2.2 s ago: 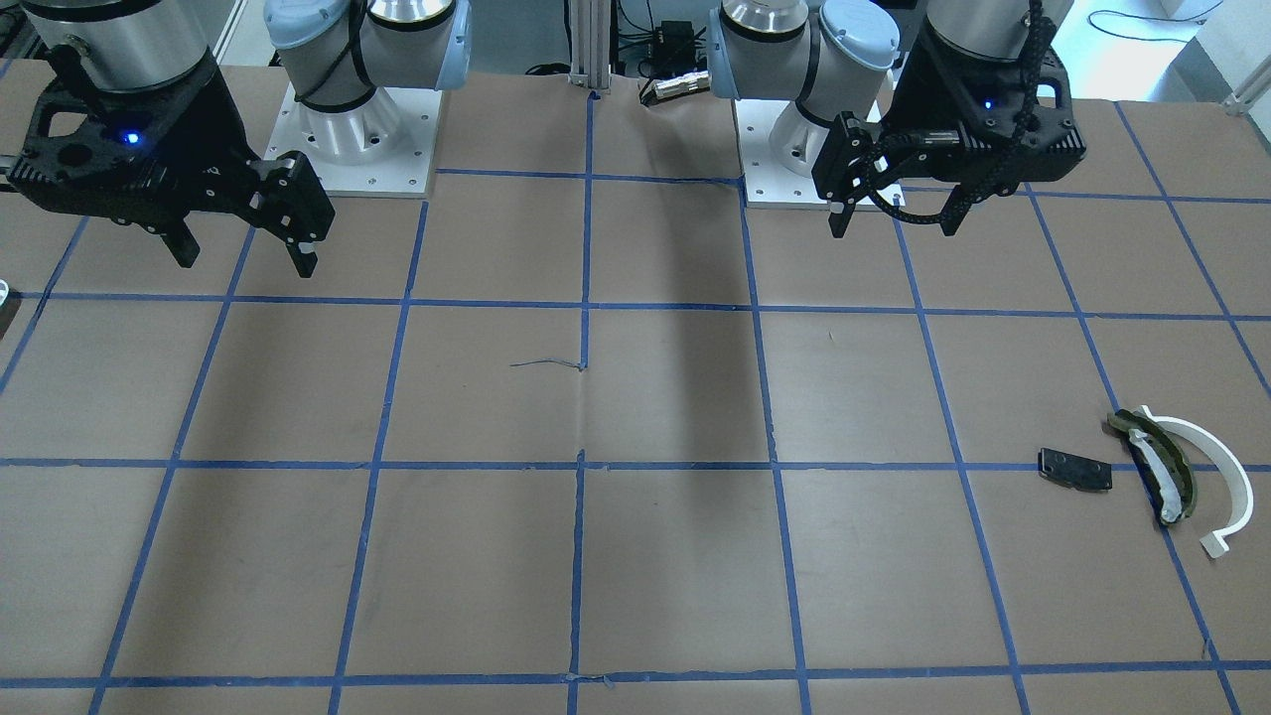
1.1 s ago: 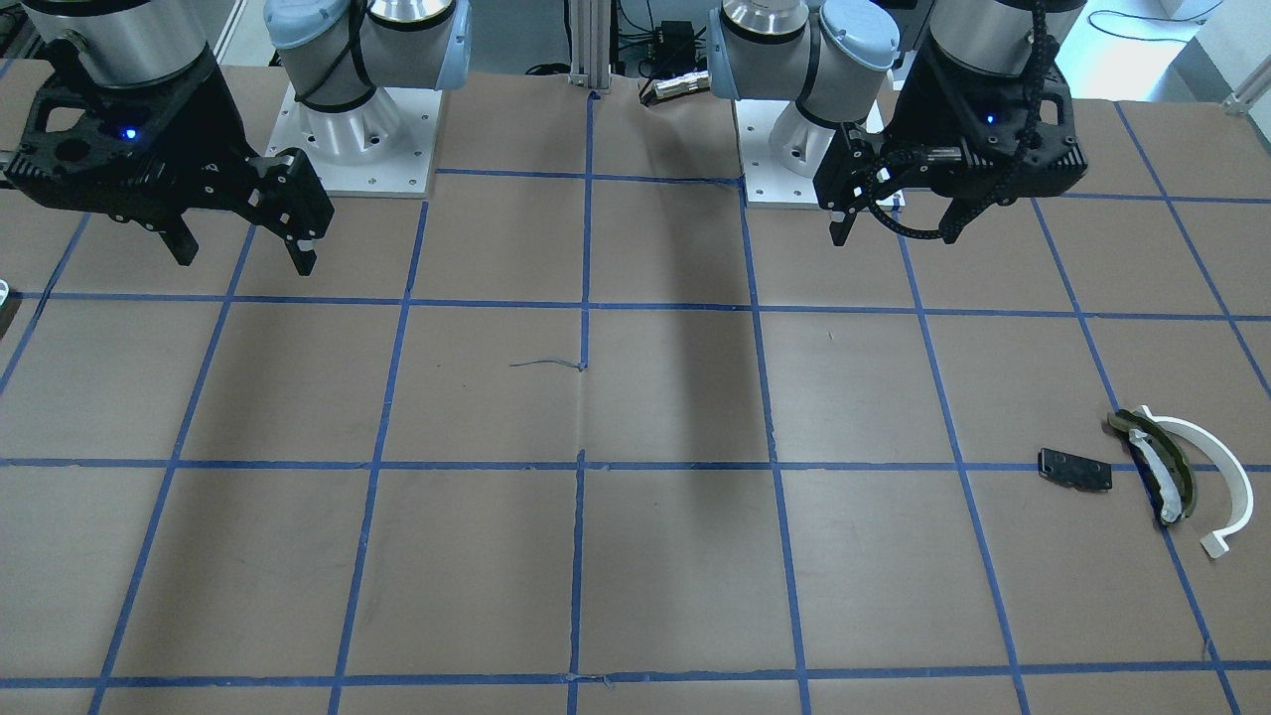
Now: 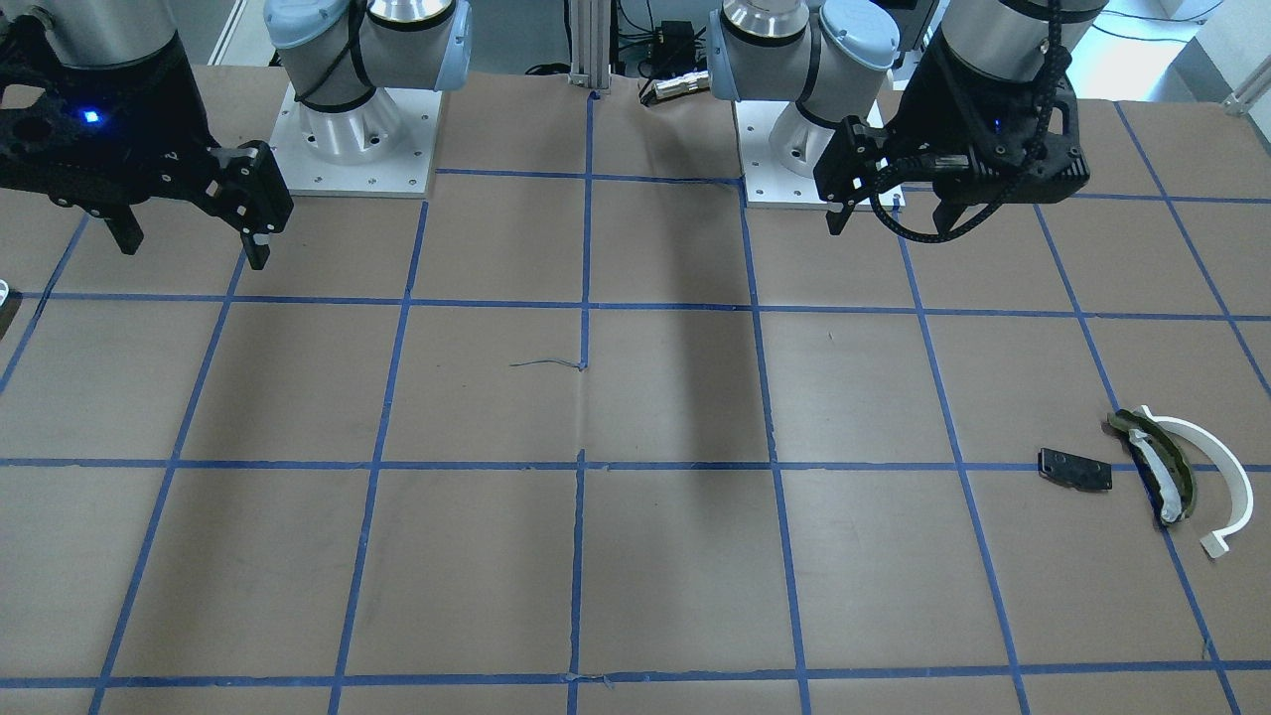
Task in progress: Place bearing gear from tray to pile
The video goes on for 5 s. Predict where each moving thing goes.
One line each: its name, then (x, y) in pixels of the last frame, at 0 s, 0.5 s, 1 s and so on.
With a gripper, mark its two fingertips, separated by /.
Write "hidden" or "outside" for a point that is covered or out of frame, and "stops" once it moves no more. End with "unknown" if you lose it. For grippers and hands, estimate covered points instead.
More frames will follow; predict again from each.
robot's right gripper: (258, 261)/(140, 247) (117, 261)/outside outside outside outside outside outside outside outside outside (109, 367)/(83, 369)

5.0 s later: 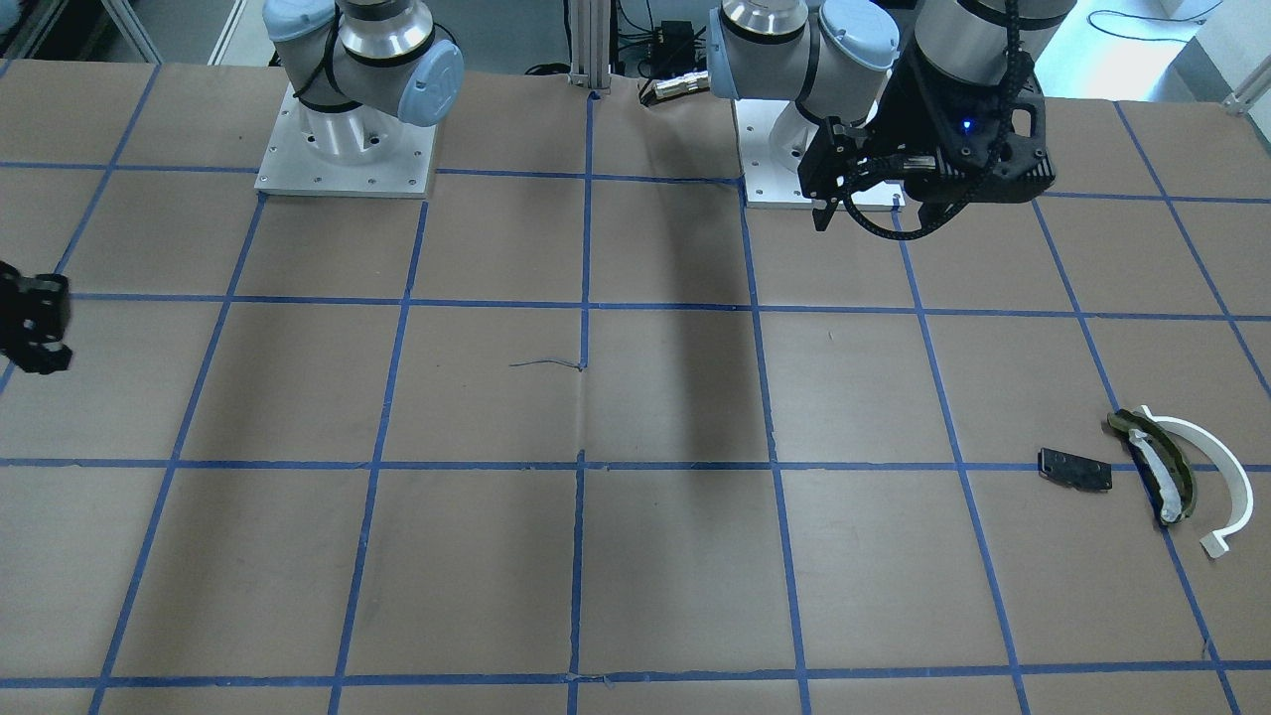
robot's left gripper: (919, 225)/(823, 224) (920, 223)/(823, 223) (920, 223)/(824, 222) (920, 222)/(823, 222) (904, 228)/(809, 226) (771, 359)/(683, 354) (652, 444)/(573, 444) (619, 460)/(546, 461) (610, 475)/(543, 477) (601, 472)/(558, 473) (598, 468)/(579, 469)
robot's right gripper: (74, 363)/(48, 365) (390, 392)/(368, 390) (568, 432)/(549, 428) (592, 445)/(567, 440) (534, 442)/(457, 431) (273, 419)/(181, 412) (27, 389)/outside outside outside outside outside

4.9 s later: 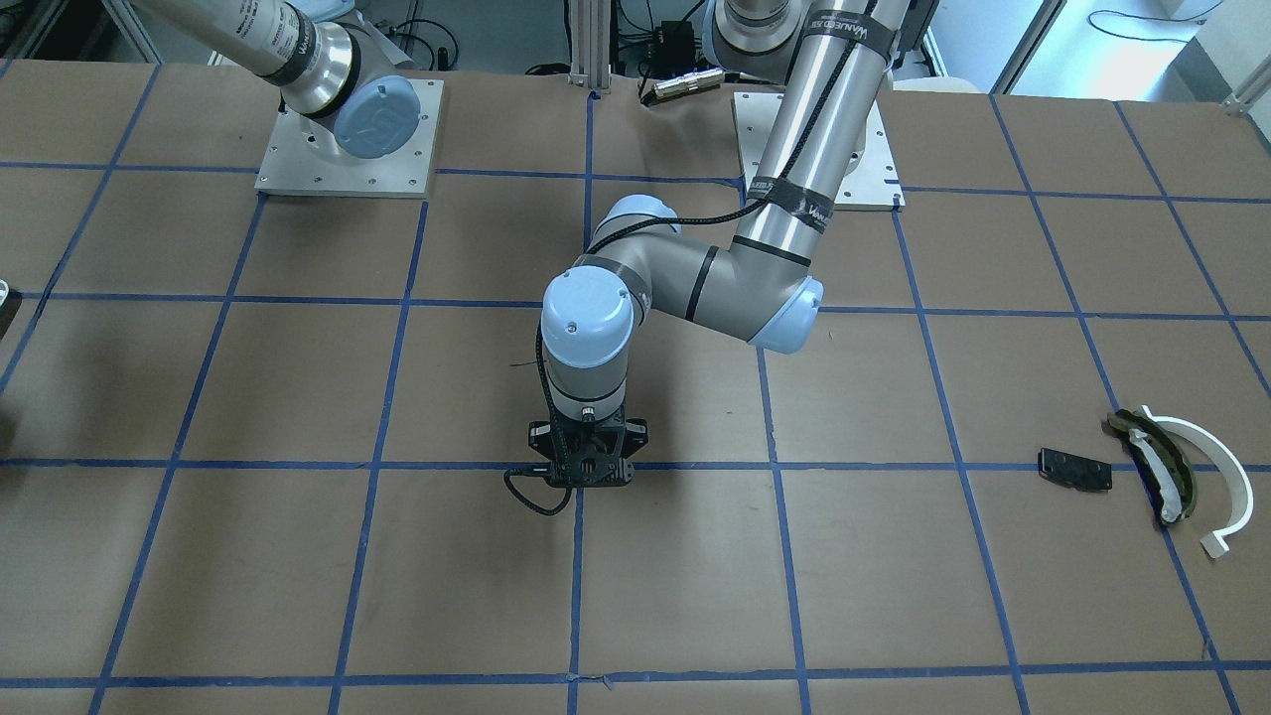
robot's left gripper: (597, 469)/(578, 469) (628, 475)/(609, 476) (851, 457)/(830, 455) (1041, 416)/(1024, 413) (1050, 411)/(1034, 408) (1060, 416)/(1033, 412) (1080, 415)/(1027, 408) (1036, 402)/(976, 399) (932, 394)/(867, 395) (826, 385)/(760, 385) (688, 396)/(626, 400)
robot's right gripper: outside outside outside outside outside (29, 347)/(3, 347) (314, 338)/(290, 334) (555, 394)/(535, 391) (621, 427)/(599, 427) (605, 421)/(535, 422) (402, 331)/(309, 325)

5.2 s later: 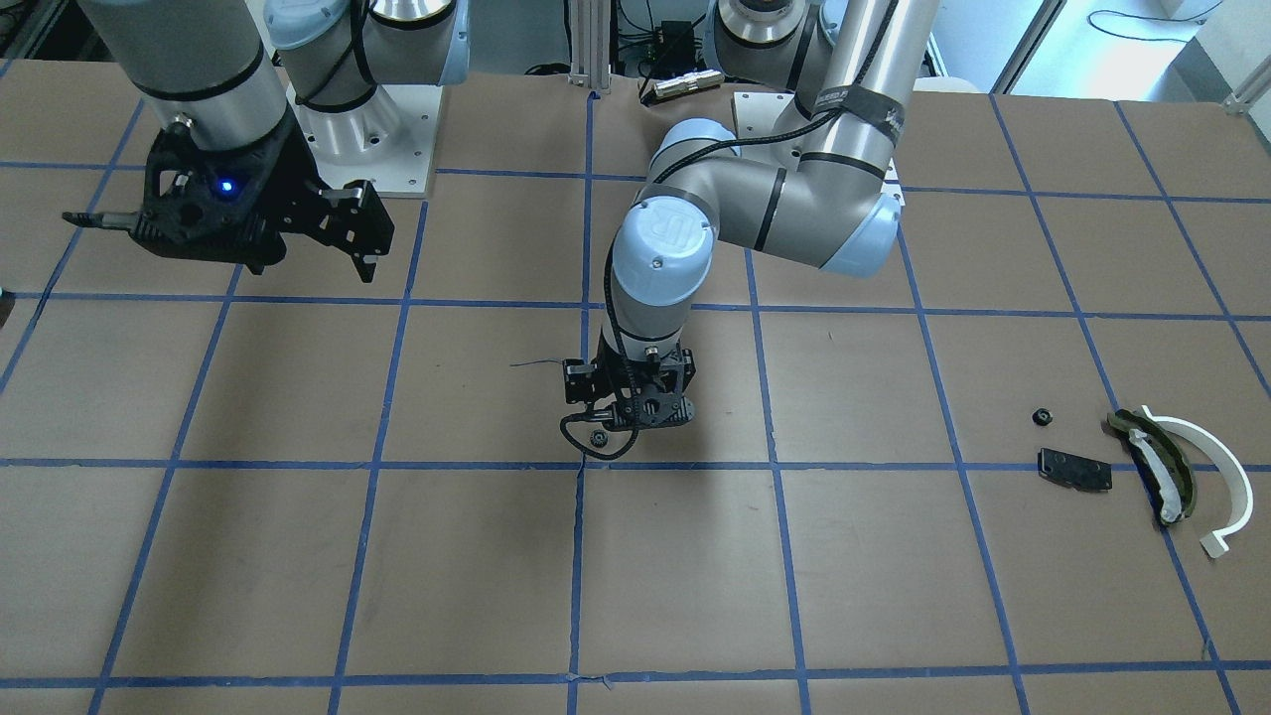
small black bearing gear: (598, 437) hidden hidden hidden hidden hidden hidden hidden (1021, 423) stops
robot's left gripper: (649, 402)/(591, 407) (633, 427)/(577, 433) (623, 436)/(572, 440) (611, 439)/(589, 440) (719, 439)/(694, 439) (972, 425)/(948, 423) (1034, 412)/(1013, 409) (1023, 420)/(1004, 417) (1058, 423)/(1002, 418) (1072, 382)/(994, 380) (970, 304)/(880, 305)
robot's right gripper: (368, 281)/(269, 273) (357, 269)/(254, 261) (349, 277)/(243, 269) (349, 276)/(242, 268) (349, 276)/(243, 267) (350, 275)/(245, 266) (353, 282)/(248, 273) (352, 280)/(247, 271) stops

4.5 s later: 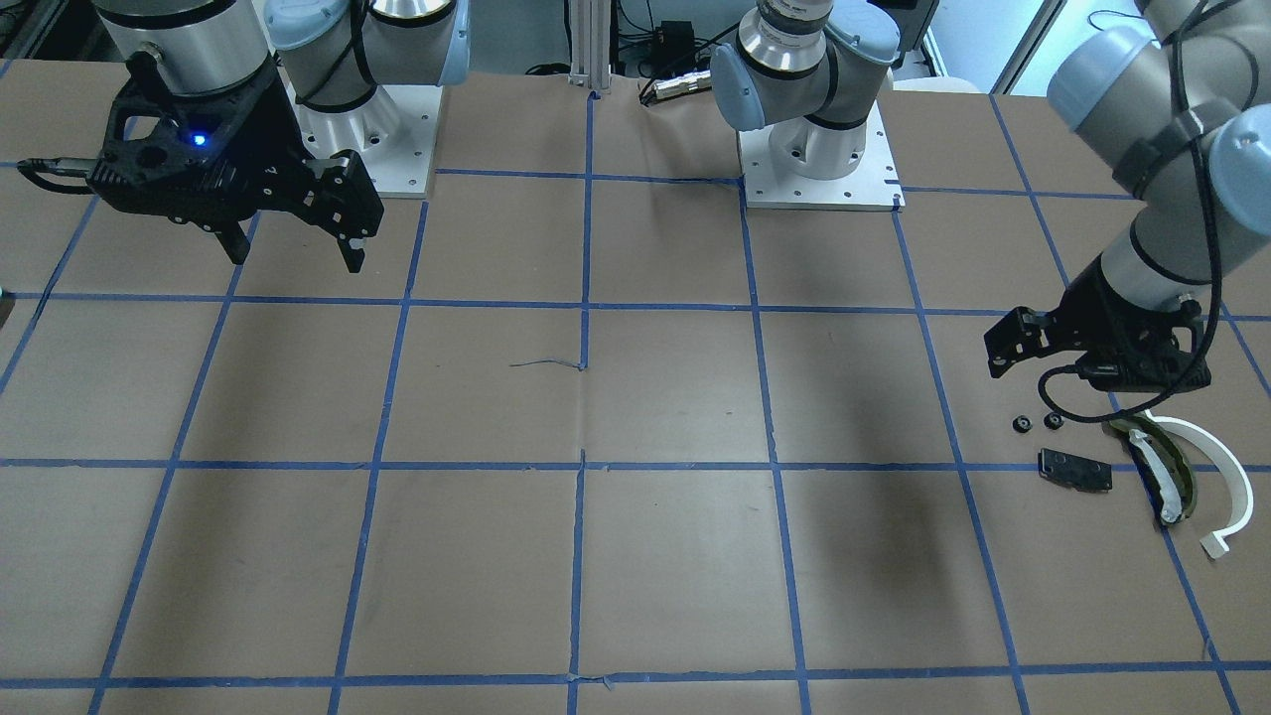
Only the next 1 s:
robot's left gripper: (1070, 376)/(991, 374) (961, 298)/(870, 299) (928, 240)/(835, 240)

